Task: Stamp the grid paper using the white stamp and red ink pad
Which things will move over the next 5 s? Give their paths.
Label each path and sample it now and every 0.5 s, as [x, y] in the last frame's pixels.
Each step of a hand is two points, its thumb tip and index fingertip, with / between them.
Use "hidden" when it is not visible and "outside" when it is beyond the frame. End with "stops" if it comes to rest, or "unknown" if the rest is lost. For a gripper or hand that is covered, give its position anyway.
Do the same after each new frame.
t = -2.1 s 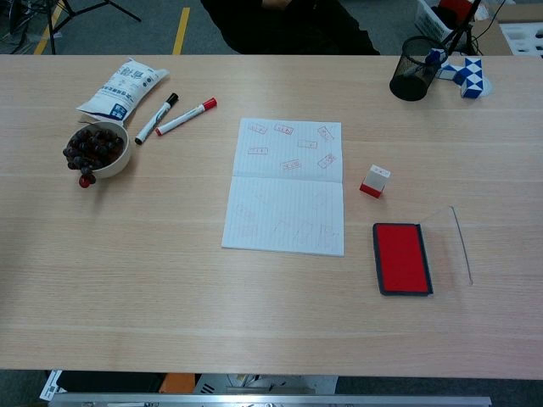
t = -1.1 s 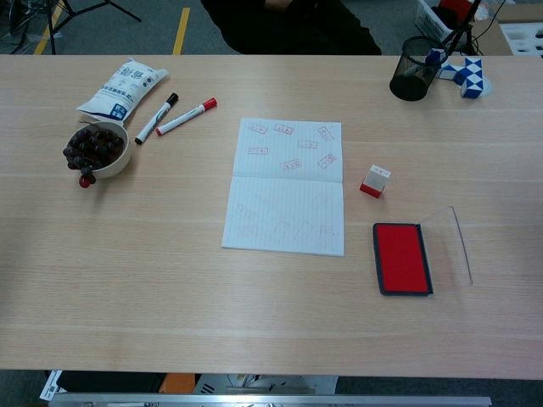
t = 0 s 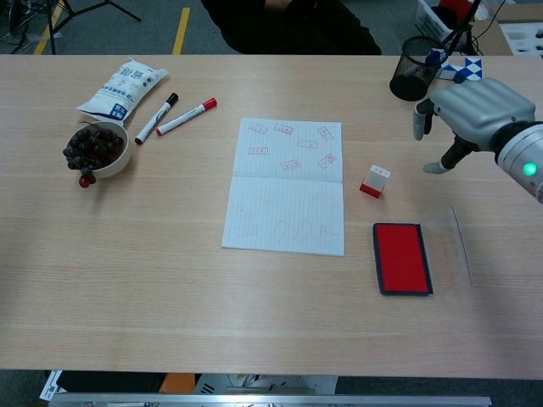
white stamp with red base: [375, 181] [375, 181] [375, 181] [374, 183] [372, 187] [372, 187] [372, 187] [372, 187] [386, 202] [401, 219] [407, 232]
grey five-fingered robot hand: [425, 169]/[418, 138] [401, 183]/[395, 156] [397, 190]/[389, 164] [380, 195]/[375, 169] [375, 198]/[370, 174] [376, 193]/[371, 173] [375, 193]/[370, 174] [373, 190]/[370, 174] [388, 204]/[384, 189] [403, 220]/[398, 206] [409, 232]/[403, 220]

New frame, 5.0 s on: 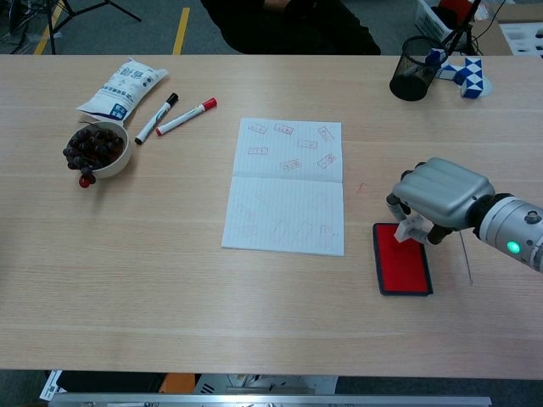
white stamp with red base: [407, 232] [408, 240] [411, 241] [413, 244] [413, 245] [410, 243] [371, 215] [333, 223] [321, 227] stops
grey five-fingered robot hand: [409, 232]/[403, 220] [411, 240]/[405, 228] [413, 241]/[407, 230] [415, 245]/[409, 234] [415, 247]/[409, 235] [412, 244]/[406, 233] [373, 218]/[368, 207] [337, 225]/[330, 215] [325, 229]/[318, 218] [322, 231]/[315, 221] [322, 234]/[314, 224]

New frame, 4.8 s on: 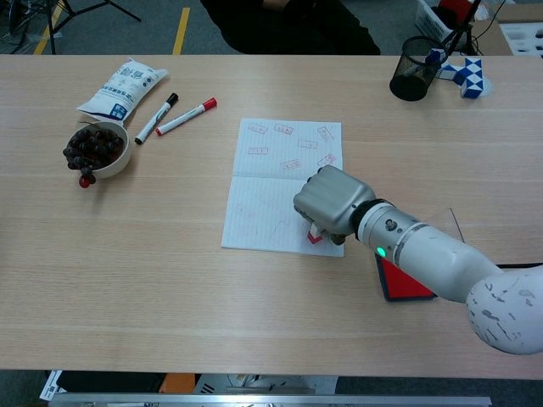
white stamp with red base: [318, 229] [317, 230] [317, 230] [320, 210] [329, 197] [328, 195] [324, 203] [322, 207] [321, 206] [321, 201] [327, 186]
grey five-fingered robot hand: [322, 233]/[315, 223] [322, 236]/[314, 225] [322, 236]/[314, 226] [324, 215]/[317, 203] [332, 201]/[325, 190] [332, 199]/[325, 188] [328, 208]/[321, 196] [325, 213]/[318, 201] [324, 213]/[318, 201] [325, 208]/[318, 196] [331, 190]/[323, 178]

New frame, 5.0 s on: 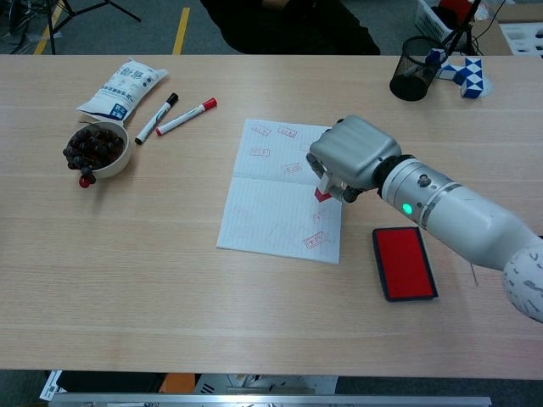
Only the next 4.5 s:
white stamp with red base: [327, 186] [367, 203] [402, 209] [387, 182] [378, 179] stops
grey five-fingered robot hand: [331, 190]/[323, 178] [372, 207]/[364, 195] [406, 214]/[399, 202] [390, 186]/[382, 175] [382, 185]/[375, 173] [382, 187]/[375, 176] [387, 183]/[369, 160] [408, 169]/[384, 137] [507, 128]/[508, 114] outside

